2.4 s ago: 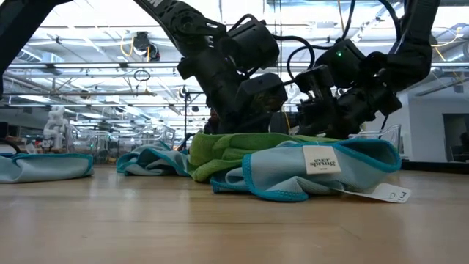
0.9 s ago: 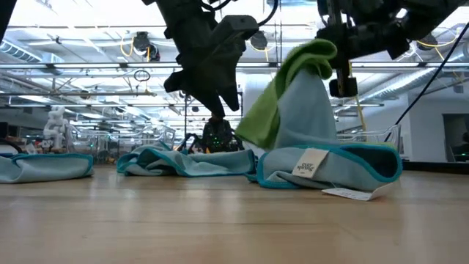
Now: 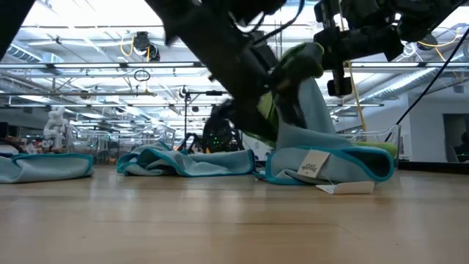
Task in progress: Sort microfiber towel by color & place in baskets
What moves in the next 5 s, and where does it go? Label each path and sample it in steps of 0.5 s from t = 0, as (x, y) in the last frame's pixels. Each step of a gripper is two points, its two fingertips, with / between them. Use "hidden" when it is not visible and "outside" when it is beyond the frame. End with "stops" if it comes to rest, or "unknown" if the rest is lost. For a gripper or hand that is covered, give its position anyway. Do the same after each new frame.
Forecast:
green microfiber towel: (284, 97) (287, 78) (289, 79) (294, 62) (300, 51) (313, 81) (315, 101) (312, 105) (310, 107) (313, 112) (324, 120)
light blue towel with prominent tags: (322, 147) (308, 147) (268, 160) (254, 159) (242, 158) stops
robot's left gripper: (286, 136)/(308, 125) (274, 164)/(275, 164) (214, 184)/(218, 183) (171, 116)/(188, 110) (180, 70)/(189, 62) (185, 54)/(189, 47) (207, 18)/(211, 7) (222, 7)/outside (222, 8)/outside (221, 12)/(226, 3) (221, 13)/(225, 3)
robot's right gripper: (292, 56)/(292, 56) (293, 41)/(294, 42) (298, 40)/(298, 41) (301, 17)/(301, 18) (304, 13)/(304, 14) (316, 54)/(316, 54) (317, 72)/(317, 72) (315, 72)/(315, 72) (313, 76)/(313, 76) (315, 84)/(315, 84) (323, 94)/(323, 94)

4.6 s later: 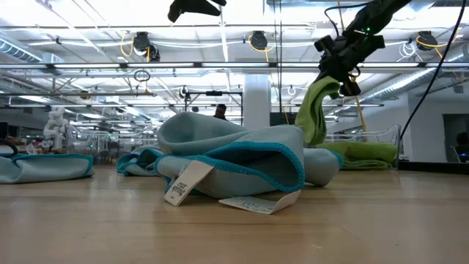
green microfiber towel: (314, 114) (327, 122) (338, 127) (347, 133) (348, 135) (348, 138) stops
robot's left gripper: (221, 13)/(225, 3) (221, 13)/(225, 3) (221, 13)/(225, 3) (220, 13)/(225, 4) (221, 13)/(226, 4) (222, 11)/(226, 1) (223, 9)/outside (220, 13)/(225, 2) (192, 41)/(197, 32) (146, 91)/(151, 84) (110, 109)/(117, 103)
robot's right gripper: (314, 84)/(314, 84) (328, 97)/(328, 98) (350, 109)/(350, 109) (361, 126)/(361, 126) (362, 131)/(366, 131) (355, 131)/(367, 130) (342, 113)/(358, 113) (326, 94)/(338, 100) (306, 36)/(316, 49) outside/(311, 2) outside

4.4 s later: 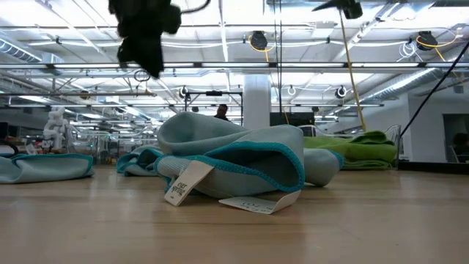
light blue towel with teal trim: (183, 162) (183, 162) (183, 162) (183, 162) (183, 162) (183, 162) (183, 162) (183, 162) (194, 154) (212, 141) (230, 129)
robot's left gripper: (158, 79)/(162, 72) (111, 109)/(117, 103) (133, 108)/(140, 104) (170, 111)/(180, 105) (190, 137)/(200, 133) (185, 143)/(195, 143) (178, 149)/(187, 150) (178, 159)/(184, 159) (173, 164)/(180, 164) (193, 136)/(193, 135) (226, 81)/(227, 80)
robot's right gripper: outside/(311, 9) outside outside/(298, 2) (310, 6)/(311, 23) (315, 7)/(314, 24) (313, 10)/(312, 25) (309, 13)/(310, 28) (308, 14)/(310, 29) (308, 14)/(310, 28) (310, 15)/(312, 29) (304, 29)/(305, 44)

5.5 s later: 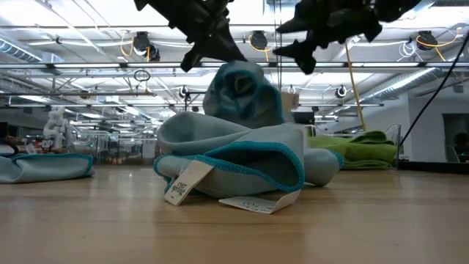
light blue towel with teal trim: (243, 119) (239, 117) (251, 121) (260, 128) (267, 133) (267, 134) (265, 135) (255, 137) (238, 126) (224, 109) (215, 102)
robot's left gripper: (243, 62)/(244, 60) (247, 55)/(248, 54) (246, 57)/(248, 53) (234, 74)/(235, 73) (222, 93)/(236, 80) (232, 115)/(244, 107) (223, 121)/(224, 121) (205, 85)/(205, 85) (207, 29)/(207, 29) outside outside
robot's right gripper: (275, 31)/(273, 51) (254, 80)/(255, 92) (265, 94)/(265, 94) (269, 99)/(269, 99) (269, 99)/(269, 99) (269, 99)/(269, 99) (269, 99)/(269, 99) (280, 90)/(279, 100) (262, 56)/(260, 75) (212, 5)/(209, 25) outside/(230, 21)

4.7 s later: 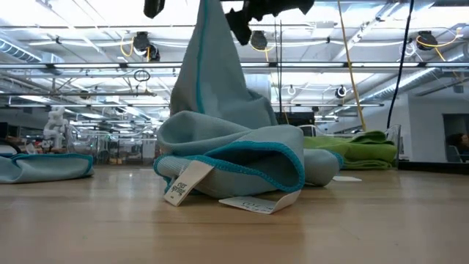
light blue towel with teal trim: (219, 104) (213, 100) (207, 96) (201, 92) (184, 95) (193, 99) (194, 100) (193, 101) (177, 102) (140, 117) (106, 150)
robot's left gripper: outside outside outside outside outside outside outside outside outside (113, 25)/(113, 24) outside
robot's right gripper: outside/(209, 19) outside outside outside outside outside/(226, 13) (229, 26)/(238, 47) (220, 26)/(229, 53) (226, 55)/(232, 77) (212, 91)/(219, 109) (201, 115)/(203, 130)

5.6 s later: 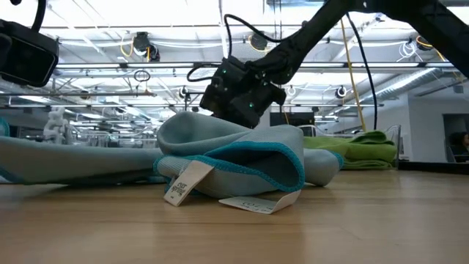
robot's left gripper: outside outside outside outside outside outside/(0, 100) (0, 102)/(1, 100) (1, 102)/(1, 100) (0, 102)/(2, 99) outside/(1, 93) outside
robot's right gripper: (201, 156)/(198, 161) (196, 170)/(194, 172) (190, 171)/(190, 171) (201, 141)/(201, 141) (206, 136)/(206, 136) (206, 137)/(206, 137) (206, 138)/(206, 138) (199, 134)/(200, 137) (198, 133)/(197, 138) (195, 151)/(195, 153) (197, 163)/(197, 164)

